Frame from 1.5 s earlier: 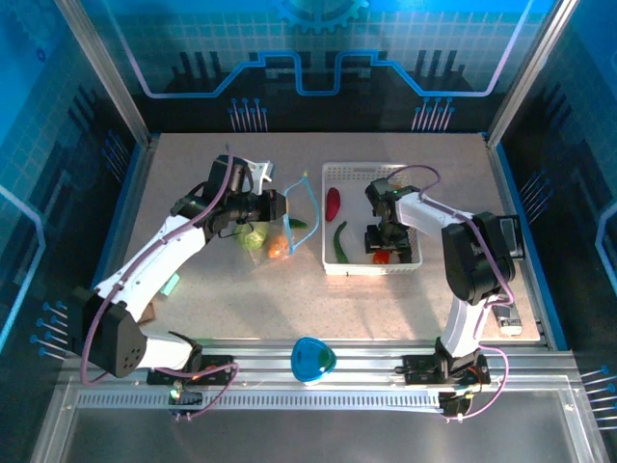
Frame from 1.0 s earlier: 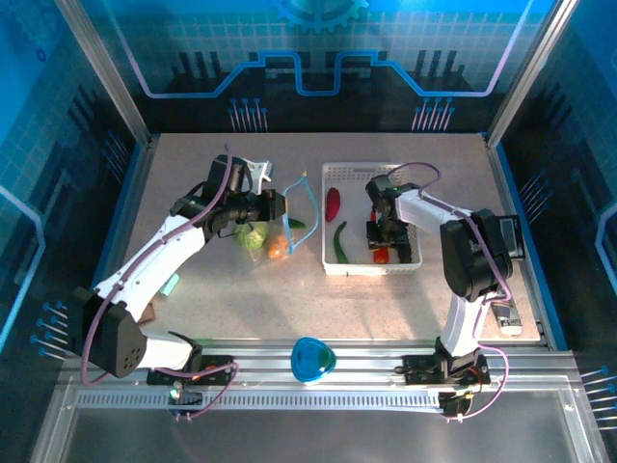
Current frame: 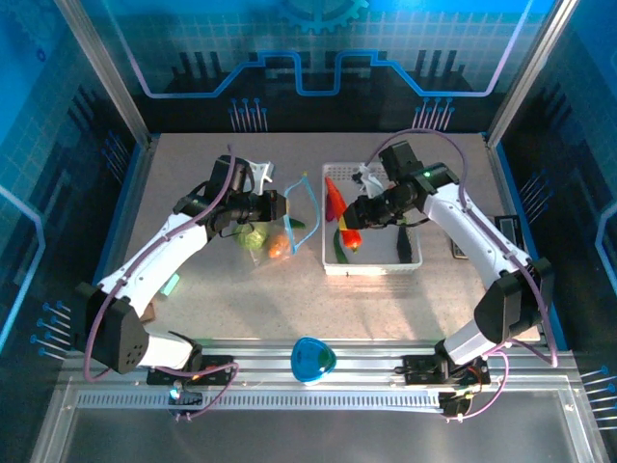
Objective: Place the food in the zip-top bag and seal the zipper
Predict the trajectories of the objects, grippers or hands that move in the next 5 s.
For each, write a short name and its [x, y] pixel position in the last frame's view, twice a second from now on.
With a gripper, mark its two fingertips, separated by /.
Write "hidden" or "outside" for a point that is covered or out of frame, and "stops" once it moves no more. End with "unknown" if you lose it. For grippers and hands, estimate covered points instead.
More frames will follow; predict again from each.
orange carrot: [342, 216] [330, 219] [317, 223] [302, 218] [297, 213] [298, 208] [295, 217] [294, 222] stops
robot's left gripper: [285, 206]/[287, 206] [289, 209]/[291, 209] [296, 213]/[298, 214] [297, 212]/[299, 212] [294, 209]/[296, 210] [297, 210]/[299, 210] [289, 206]/[292, 206] [288, 206]/[291, 206] [285, 210]/[289, 210] stops
robot's right gripper: [344, 226]/[351, 226] [329, 243]/[335, 242] [320, 231]/[326, 231] [304, 226]/[311, 227] [298, 222]/[306, 225] [296, 217]/[306, 220] [295, 216]/[311, 217] [328, 198]/[347, 197] [376, 231]/[397, 227] [383, 248]/[404, 243] [383, 254]/[406, 248]

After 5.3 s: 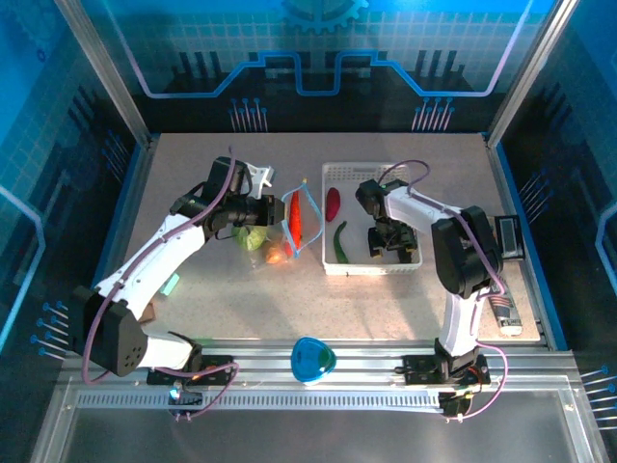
robot's right gripper: [382, 255]/[406, 251] [357, 251]/[379, 251] [369, 239]/[393, 238] [381, 247]/[405, 243] [381, 249]/[406, 244] [356, 249]/[379, 248] [356, 229]/[379, 229] [378, 228]/[400, 224] [384, 229]/[404, 225] [383, 236]/[403, 231] [383, 236]/[393, 234]

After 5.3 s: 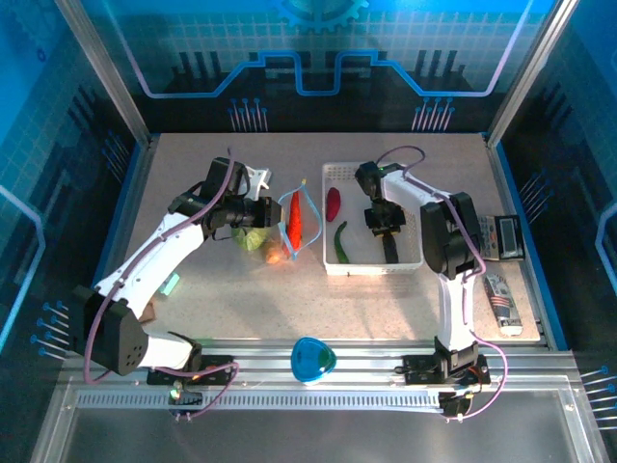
dark purple eggplant: [389, 242] [378, 210] [326, 202] [304, 199] [298, 208] [298, 220] [302, 228] [306, 236] stops
robot's left gripper: [278, 214]/[281, 215] [278, 214]/[281, 215] [279, 212]/[283, 212] [279, 212]/[283, 212] [279, 211]/[283, 211] [277, 207]/[281, 207] [276, 207]/[280, 207] [275, 206]/[280, 206] [278, 208]/[286, 209] [312, 206]/[329, 215] [309, 203]/[323, 212]
robot's right gripper: [383, 235]/[391, 233] [372, 196]/[379, 196] [312, 201]/[318, 200] [298, 188]/[304, 187] [292, 201]/[298, 201] [287, 208]/[299, 207] [293, 208]/[310, 205] [352, 198]/[370, 198] [346, 220]/[363, 221] [368, 215]/[385, 219] [373, 209]/[389, 214]

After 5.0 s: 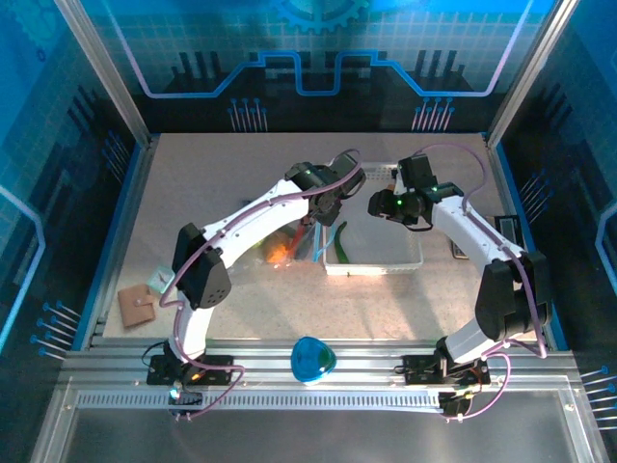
orange carrot: [301, 229] [299, 229] [289, 223] stops
dark purple eggplant: [307, 236] [306, 235] [298, 228] [295, 228] stops
reddish-purple sweet potato: hidden hidden [333, 204] [333, 204] [331, 205] [330, 203] [341, 203] [361, 204] [367, 205] stops
robot's left gripper: [309, 203]/[323, 212] [308, 205]/[314, 210] [292, 202]/[292, 202] [292, 206]/[293, 206] [289, 204]/[289, 204] stops
robot's right gripper: [373, 209]/[389, 214] [372, 211]/[388, 215] [363, 208]/[379, 212] [335, 204]/[351, 205] [330, 198]/[346, 199] [326, 198]/[342, 199] [345, 203]/[362, 204] [358, 204]/[375, 206] [354, 197]/[373, 198] stops

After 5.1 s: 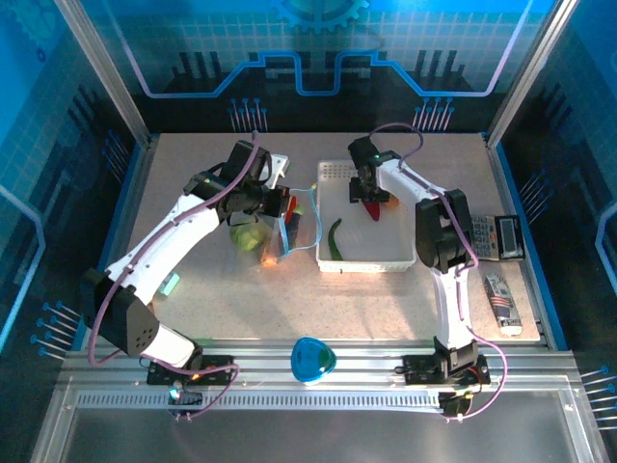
reddish-purple sweet potato: [371, 205] [368, 206] [371, 206] [337, 201] [310, 229] [304, 220] [301, 223] stops
green chili pepper: [334, 241] [334, 241] [334, 241] [334, 241] [334, 241] [334, 241] [334, 241] [334, 241] [334, 241] [342, 241] [357, 242]
robot's right gripper: [358, 199]/[377, 198] [360, 206]/[375, 206] [366, 206]/[376, 206] [334, 201]/[342, 200] [307, 231]/[315, 230] [296, 221]/[308, 220] [297, 219]/[313, 218] [348, 214]/[367, 215] [330, 236]/[348, 239] [324, 236]/[338, 236] [342, 235]/[355, 234]

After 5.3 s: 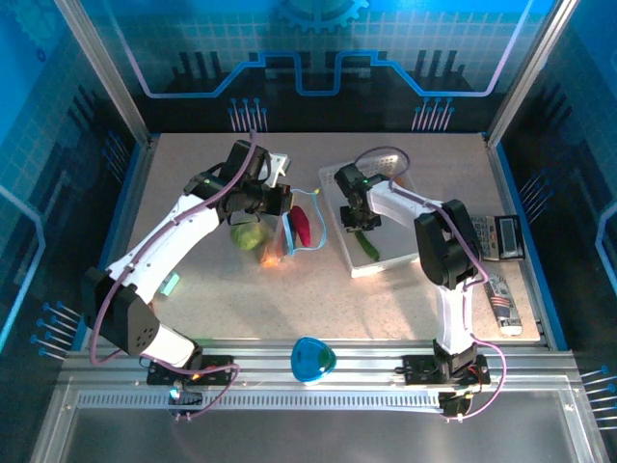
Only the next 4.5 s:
green chili pepper: [365, 242] [365, 243] [364, 244] [363, 245] [365, 223] [349, 200] [317, 203] [303, 211] [296, 220] [303, 216]
robot's right gripper: [354, 228]/[361, 227] [348, 224]/[363, 223] [356, 238]/[372, 236] [357, 246]/[366, 244] [359, 226]/[364, 226] [349, 199]/[354, 198] [308, 207]/[313, 206] [294, 220]/[299, 218] [290, 233]/[295, 230] [302, 228]/[307, 225]

